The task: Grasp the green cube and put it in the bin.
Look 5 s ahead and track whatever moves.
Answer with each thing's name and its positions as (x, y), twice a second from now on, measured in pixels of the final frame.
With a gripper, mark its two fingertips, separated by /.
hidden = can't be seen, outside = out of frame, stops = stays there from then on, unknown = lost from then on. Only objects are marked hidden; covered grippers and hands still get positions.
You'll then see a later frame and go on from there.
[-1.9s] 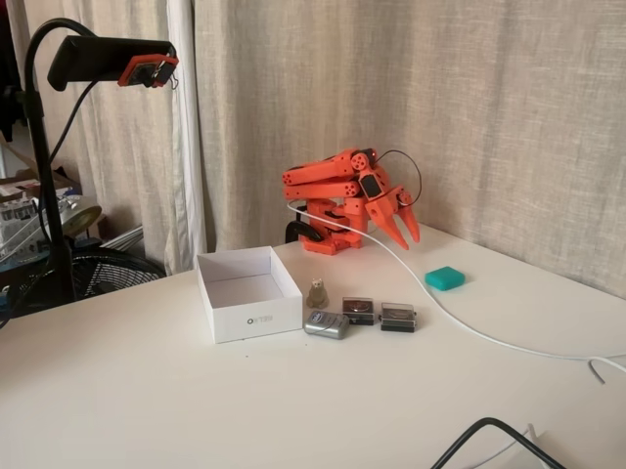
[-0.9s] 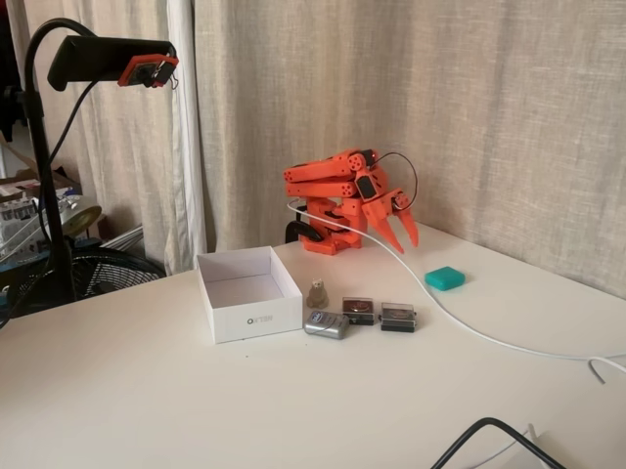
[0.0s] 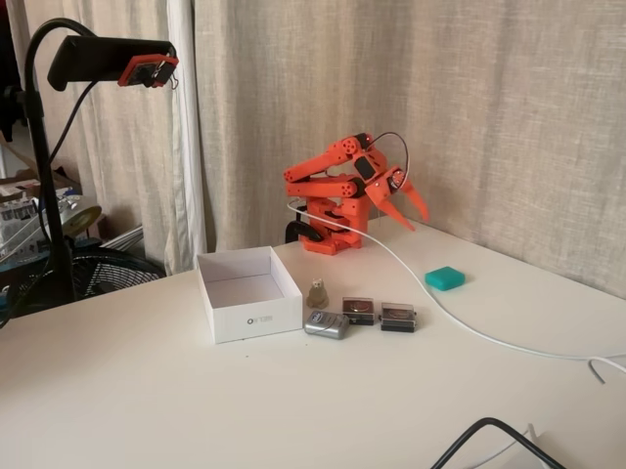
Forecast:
green cube: (445, 278) (445, 278) (445, 278) (445, 278) (445, 278) (444, 278) (437, 276) (439, 276) (447, 273) (440, 255) (357, 248)
gripper: (415, 231)/(426, 223) (440, 187)/(451, 177) (464, 202)/(490, 196) (427, 252)/(480, 267) (422, 272)/(470, 294) (417, 274)/(455, 294) (423, 277)/(450, 292) (425, 278)/(444, 287) (429, 277)/(449, 286) (448, 261)/(470, 263) (339, 252)/(350, 256)

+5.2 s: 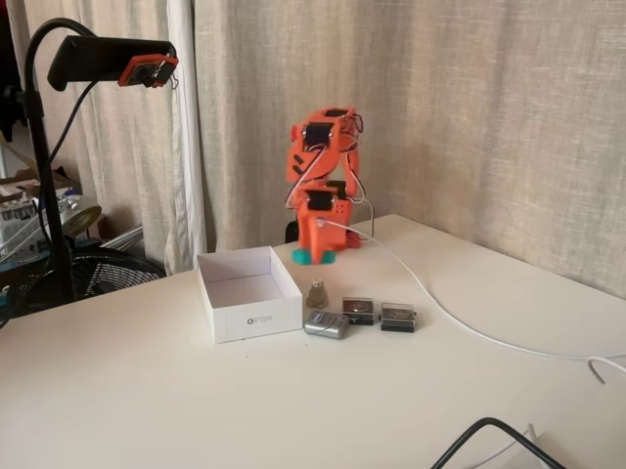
green cube: (313, 256) (253, 280) (246, 303) stops
gripper: (304, 264)/(309, 269) (254, 284)/(252, 293) (246, 289)/(243, 305) (318, 264)/(349, 262) (463, 183)/(503, 145) (433, 209)/(466, 177) (424, 227)/(458, 199) (411, 242)/(441, 224) (409, 248)/(423, 239) (400, 250)/(400, 250) (398, 251)/(398, 251)

